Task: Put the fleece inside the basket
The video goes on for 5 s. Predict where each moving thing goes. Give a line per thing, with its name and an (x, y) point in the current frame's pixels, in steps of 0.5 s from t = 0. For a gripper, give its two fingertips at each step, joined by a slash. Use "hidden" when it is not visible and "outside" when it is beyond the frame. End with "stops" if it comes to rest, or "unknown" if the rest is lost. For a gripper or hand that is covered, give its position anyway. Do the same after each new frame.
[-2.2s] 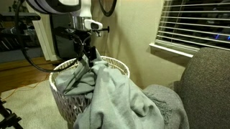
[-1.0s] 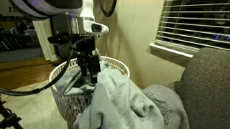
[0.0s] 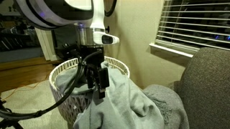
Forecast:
grey-green fringed fleece: (113, 99) (113, 99) (113, 99) (113, 99) (113, 98) (113, 98) (110, 94) (105, 87) (101, 80) (102, 75) (104, 74)
black robot gripper: (91, 88)/(102, 98) (92, 91)/(104, 100) (94, 93)/(106, 103) (96, 96)/(108, 105) (98, 98)/(104, 103) (100, 93)/(103, 96) (98, 76)/(100, 78) (90, 58)/(92, 60) (87, 47)/(89, 48) (91, 38)/(93, 39) (95, 36)/(97, 37)

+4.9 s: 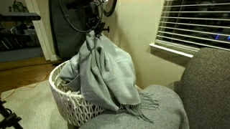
grey-green fringed fleece: (104, 75) (100, 74) (99, 76) (99, 78) (98, 80) stops
black robot gripper: (96, 37)/(98, 37) (87, 36)/(89, 36) (84, 37)/(90, 37) (82, 37)/(91, 38) (79, 38)/(92, 38) (81, 44)/(94, 45) (82, 50)/(95, 51) (83, 56)/(96, 58) (85, 63)/(96, 66) (86, 69)/(97, 74) (85, 75)/(96, 81)

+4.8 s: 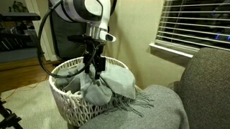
black robot gripper: (87, 73)/(97, 79) (83, 78)/(93, 85) (83, 81)/(93, 90) (88, 82)/(98, 89) (92, 81)/(104, 88) (92, 83)/(104, 90) (91, 86)/(102, 93) (92, 88)/(101, 94) (94, 89)/(100, 93) (96, 89)/(99, 90) (98, 81)/(100, 82)

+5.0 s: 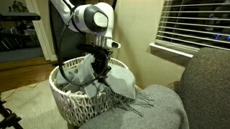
black robot gripper: (98, 81)/(100, 82) (96, 73)/(98, 74) (95, 72)/(101, 74) (95, 71)/(104, 74) (95, 71)/(108, 74) (99, 75)/(111, 80) (102, 79)/(114, 84) (103, 81)/(115, 85) (105, 82)/(117, 87) (107, 84)/(119, 89) (113, 86)/(117, 89)

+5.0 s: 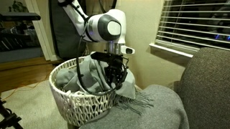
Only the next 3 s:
grey-green fringed fleece: (98, 77) (98, 77) (97, 76) (95, 75) (93, 74) stops
black robot gripper: (113, 86)/(117, 89) (115, 85)/(117, 86) (111, 75)/(114, 76) (101, 64)/(103, 65) (92, 57)/(94, 58) (85, 54)/(90, 55) (80, 52)/(88, 55)

